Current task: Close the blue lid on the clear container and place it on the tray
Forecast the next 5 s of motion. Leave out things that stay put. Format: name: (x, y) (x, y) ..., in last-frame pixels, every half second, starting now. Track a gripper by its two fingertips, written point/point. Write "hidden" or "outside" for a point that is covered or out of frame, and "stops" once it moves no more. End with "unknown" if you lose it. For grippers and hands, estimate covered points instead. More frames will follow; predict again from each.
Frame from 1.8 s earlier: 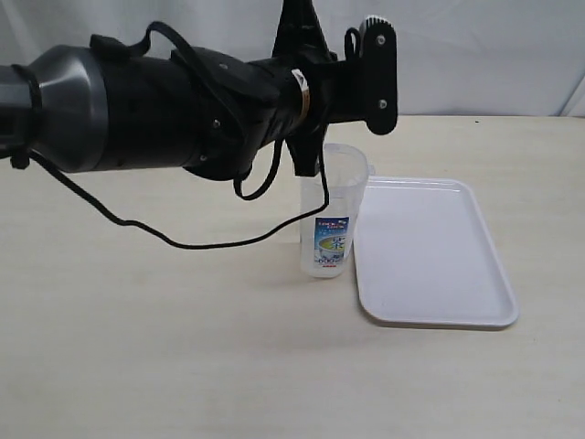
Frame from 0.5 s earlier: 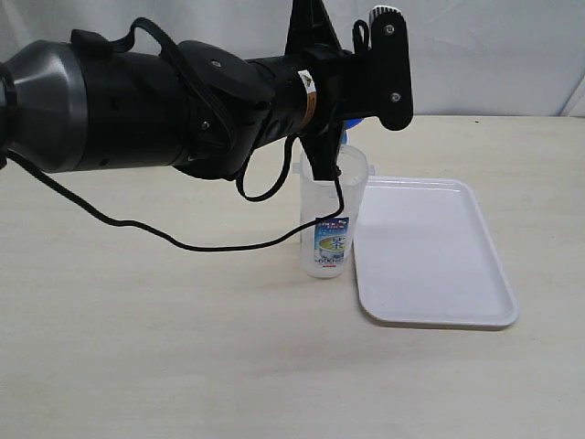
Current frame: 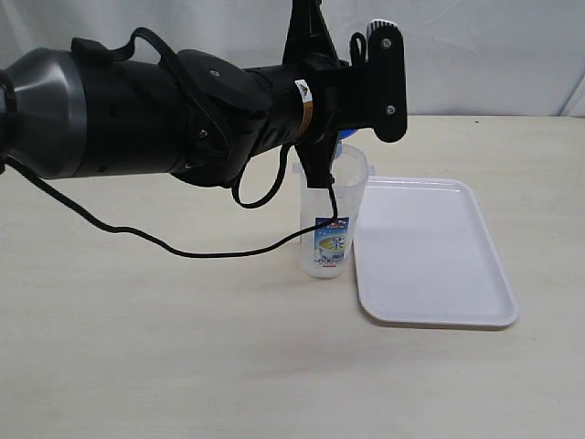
blue lid: (335, 116) (332, 115) (335, 116) (338, 118) (341, 119) (344, 121) (306, 105) hidden hidden hidden (364, 141)
robot's left gripper: (350, 87)/(350, 90) (346, 84)/(346, 87) (349, 84)/(349, 88) (360, 79)/(360, 82) (356, 99)/(356, 103) (354, 78)/(355, 81) (300, 104)/(301, 107) (323, 52)/(324, 55) (376, 75)/(377, 79) (379, 104)/(379, 107) (384, 127)/(384, 130)

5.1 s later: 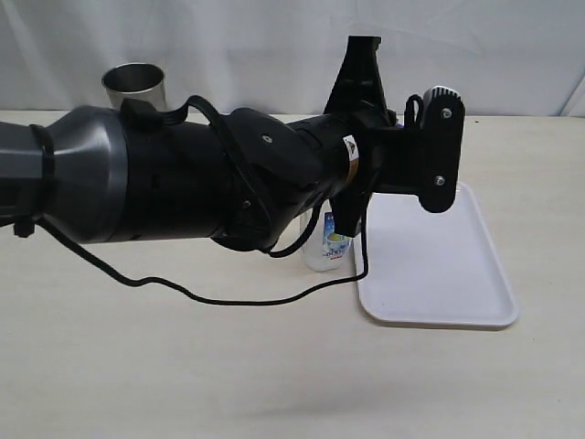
blue lid: (364, 141) (366, 145) (347, 149) (334, 151) (331, 153) (330, 155) (334, 156) (331, 156) (329, 156) hidden (331, 155)
robot's left gripper: (388, 129)/(388, 132) (389, 126)/(388, 130) (369, 156)/(368, 159) (363, 165)/(363, 168) (364, 180)/(364, 183) (357, 181)/(357, 184) (364, 185)/(364, 189) (359, 182)/(359, 188) (356, 165)/(358, 210) (360, 151)/(366, 201) (325, 117)/(335, 154)

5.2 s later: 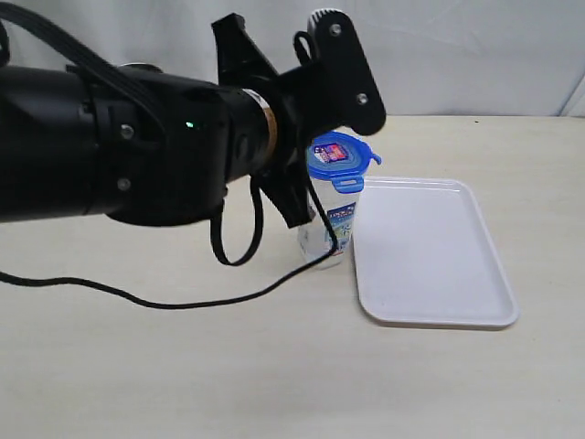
robot's left gripper: (297, 118)/(299, 126) (265, 43)/(265, 43) (203, 69)/(203, 69) (211, 77)/(211, 77) (218, 107)/(218, 107) (227, 138)/(227, 138) (226, 124)/(226, 124) (274, 139)/(274, 139) (278, 147)/(278, 147) (278, 148)/(278, 148) (279, 152)/(279, 152)
robot's right gripper: outside outside outside outside outside outside (503, 154)/(507, 153) (379, 203)/(381, 202) (404, 173)/(406, 172) (386, 186)/(387, 185) (378, 180)/(380, 179)

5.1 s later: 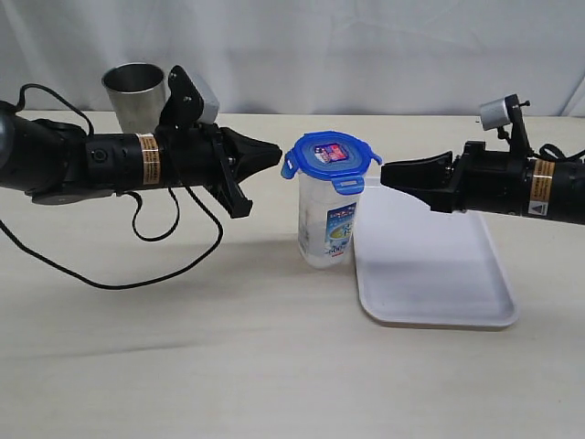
robot's left gripper: (280, 156)/(280, 156) (281, 159)/(281, 159) (284, 149)/(284, 149) (287, 160)/(287, 160) (277, 143)/(277, 143) (282, 153)/(282, 153) (286, 158)/(286, 158) (289, 165)/(289, 165) (290, 166)/(290, 166) (284, 155)/(284, 155) (286, 157)/(286, 157)
robot's right gripper: (379, 174)/(380, 173) (378, 172)/(380, 172) (373, 179)/(374, 178) (380, 161)/(381, 160) (378, 166)/(379, 165) (376, 169)/(378, 168) (376, 170)/(378, 168) (378, 163)/(379, 162) (378, 163)/(380, 162) (373, 175)/(374, 174) (375, 167)/(376, 166)

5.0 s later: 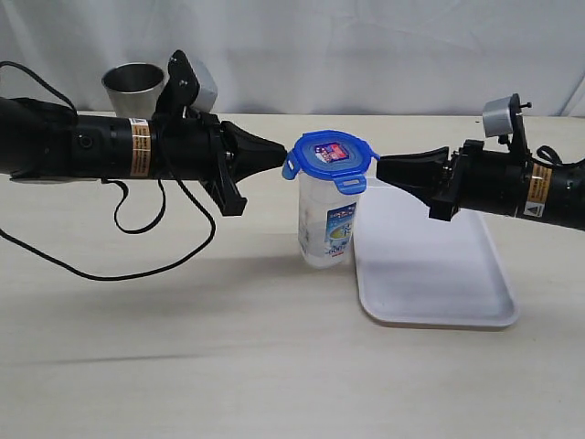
robot's left gripper: (286, 157)/(286, 157) (286, 154)/(286, 154) (293, 138)/(293, 138) (288, 139)/(288, 139) (292, 139)/(292, 139) (296, 145)/(296, 145) (261, 127)/(261, 127) (270, 141)/(270, 141) (272, 131)/(272, 131) (294, 149)/(294, 149) (283, 146)/(283, 146)
robot's right gripper: (375, 167)/(376, 166) (373, 174)/(374, 173) (373, 175)/(374, 174) (373, 175)/(374, 174) (373, 175)/(374, 174) (373, 175)/(374, 174) (376, 163)/(377, 161) (358, 181)/(359, 179) (361, 183)/(362, 181) (365, 184)/(367, 182) (367, 180)/(369, 178)

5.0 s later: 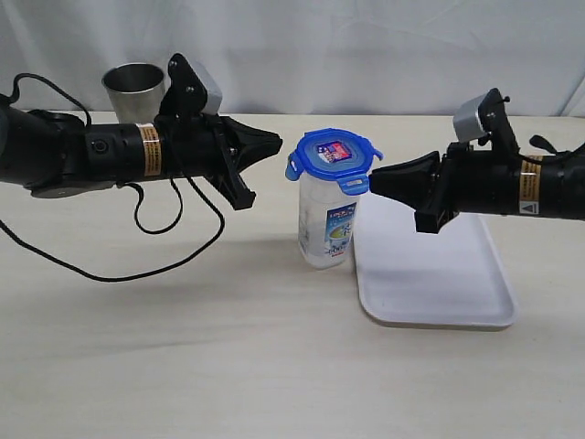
blue lid: (335, 155) (335, 155) (334, 155) (333, 155) (333, 155) (333, 155) (334, 155) (338, 155) (344, 155) (348, 157) (348, 157)
clear plastic container: (329, 207) (329, 207) (329, 207) (329, 207) (329, 207) (329, 207) (330, 207) (334, 207) (341, 208) (345, 210) (346, 210)
white tray: (430, 252) (430, 252) (430, 252) (430, 252) (430, 252) (430, 252) (430, 252) (431, 252) (436, 252) (441, 252) (443, 252)
robot's left gripper: (283, 146)/(283, 146) (281, 148)/(281, 148) (272, 164)/(272, 164) (256, 162)/(256, 162) (274, 147)/(274, 147) (271, 146)/(281, 183) (293, 192)/(305, 237) (314, 190)/(333, 233) (323, 192)/(343, 232) (331, 198)/(349, 242) (329, 193)/(354, 255)
robot's right gripper: (367, 180)/(369, 178) (376, 126)/(378, 124) (333, 136)/(336, 134) (330, 151)/(333, 150) (330, 153)/(332, 151) stops

